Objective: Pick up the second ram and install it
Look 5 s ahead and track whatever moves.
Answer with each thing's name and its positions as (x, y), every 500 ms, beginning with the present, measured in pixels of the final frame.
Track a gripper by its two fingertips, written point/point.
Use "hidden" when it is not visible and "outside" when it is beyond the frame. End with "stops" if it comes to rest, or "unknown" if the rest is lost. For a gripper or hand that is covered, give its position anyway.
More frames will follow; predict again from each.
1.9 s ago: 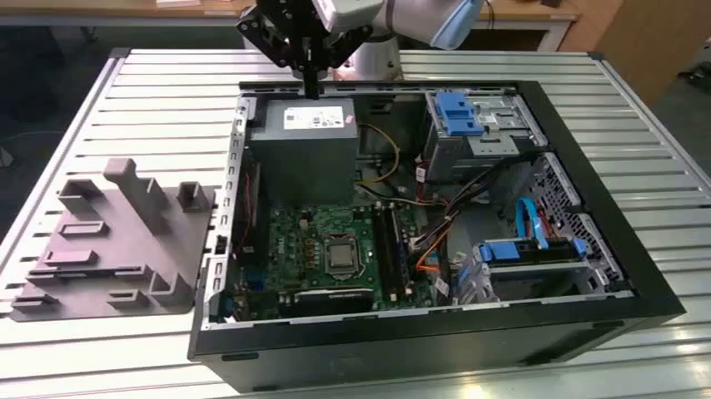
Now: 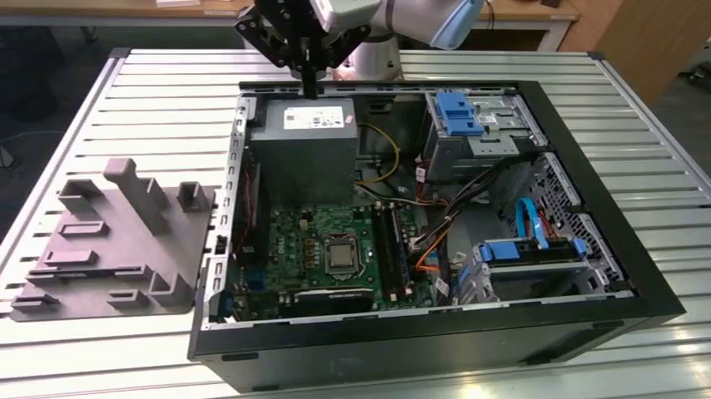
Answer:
gripper: (342, 98)/(342, 98) (337, 98)/(337, 98) (331, 98)/(330, 98) (324, 98)/(324, 98) (315, 98)/(315, 98) (306, 98)/(305, 98) (297, 98)/(296, 98) (287, 98)/(287, 98) (277, 99)/(277, 99) (267, 99)/(267, 99) (257, 99)/(256, 99)

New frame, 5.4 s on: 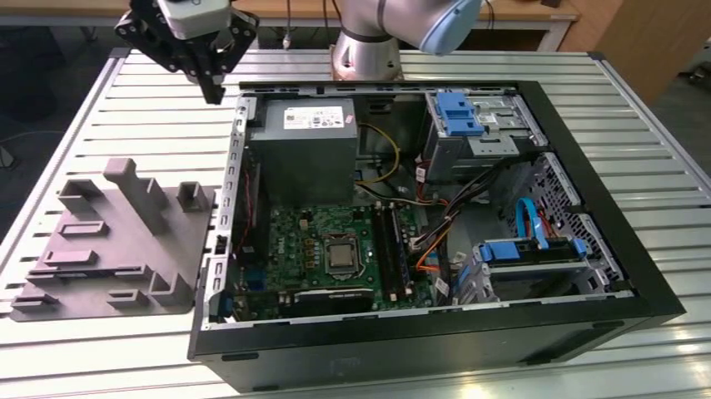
gripper: (249, 99)/(249, 99) (241, 99)/(240, 99) (230, 100)/(229, 100) (213, 101)/(213, 101) (196, 101)/(195, 101) (177, 102)/(177, 102) (160, 103)/(160, 103) (144, 104)/(143, 104) (130, 105)/(129, 105) (117, 107)/(117, 107) (108, 109)/(108, 109)

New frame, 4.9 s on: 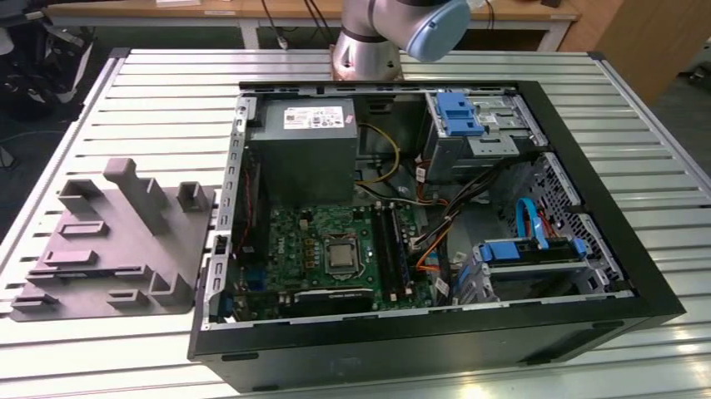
gripper: (110, 109)/(109, 109) (106, 110)/(106, 110) (105, 113)/(104, 113) (102, 124)/(102, 124) (100, 136)/(99, 136) (98, 148)/(98, 148) (97, 159)/(97, 159) (98, 170)/(97, 170) (99, 181)/(99, 181) (101, 189)/(100, 189) (103, 198)/(103, 198)

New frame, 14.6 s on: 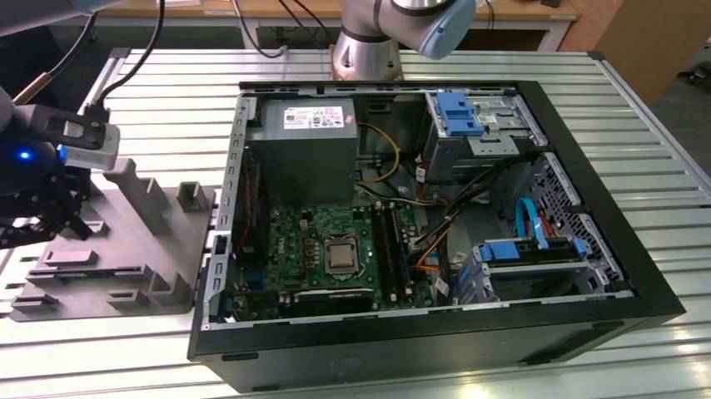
gripper: (110, 226)/(109, 226) (110, 227)/(109, 228) (110, 229)/(110, 230) (111, 231)/(111, 232) (111, 232)/(111, 232) (108, 234)/(107, 234) (103, 241)/(102, 242) (105, 246)/(105, 247) (108, 250)/(107, 250) (107, 253)/(107, 253) (109, 256)/(109, 256)

